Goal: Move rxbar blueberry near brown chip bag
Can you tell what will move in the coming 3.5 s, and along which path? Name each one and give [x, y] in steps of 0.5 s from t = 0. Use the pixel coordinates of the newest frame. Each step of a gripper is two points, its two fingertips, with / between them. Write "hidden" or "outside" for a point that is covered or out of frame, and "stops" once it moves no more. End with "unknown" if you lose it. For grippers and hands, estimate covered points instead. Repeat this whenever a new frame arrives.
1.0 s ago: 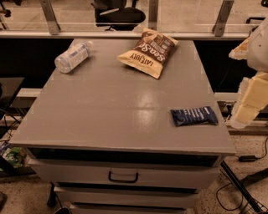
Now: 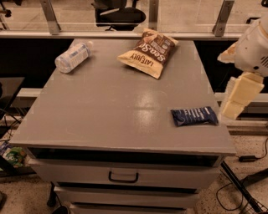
dark blue RXBAR snack bar: [194, 116] [194, 116] [194, 116] [194, 116] [194, 116] [194, 112] [194, 102] [194, 102]
robot gripper: [224, 120]/[219, 58] [216, 124]/[210, 66] [210, 129]/[204, 76] [205, 134]/[198, 83] [199, 129]/[194, 95] [194, 119]/[192, 105] [194, 109]/[192, 104] [191, 96]/[189, 93]

